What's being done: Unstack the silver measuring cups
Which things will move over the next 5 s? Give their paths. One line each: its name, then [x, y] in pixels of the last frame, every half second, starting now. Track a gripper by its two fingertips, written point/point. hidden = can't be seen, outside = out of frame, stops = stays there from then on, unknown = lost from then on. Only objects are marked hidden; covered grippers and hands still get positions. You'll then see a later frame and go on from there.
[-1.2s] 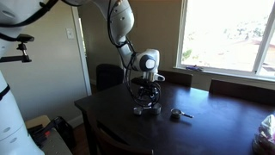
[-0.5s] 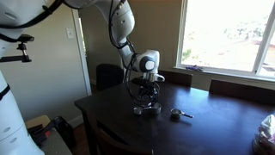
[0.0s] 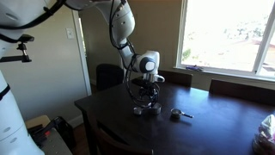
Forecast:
medium silver measuring cup: [153, 107] [153, 107] [153, 105] [153, 104] [153, 103] [153, 102] [151, 99] [152, 97] [156, 100] [157, 107] [154, 115]
gripper: [152, 107]/[143, 102] [153, 108]/[145, 104] [152, 106]/[148, 104] [152, 105]/[149, 104] [151, 104]/[150, 104] [150, 104]/[150, 104] [150, 99]/[150, 99] [151, 95]/[150, 95] [156, 99]/[155, 99] [157, 106]/[156, 106] [151, 114]/[151, 114]

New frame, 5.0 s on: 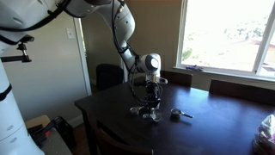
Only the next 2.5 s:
gripper: [151, 114]/[151, 114] [152, 118]/[152, 118] [152, 114]/[151, 114] [156, 112]/[150, 110] [158, 104]/[149, 103] [156, 98]/[147, 95]

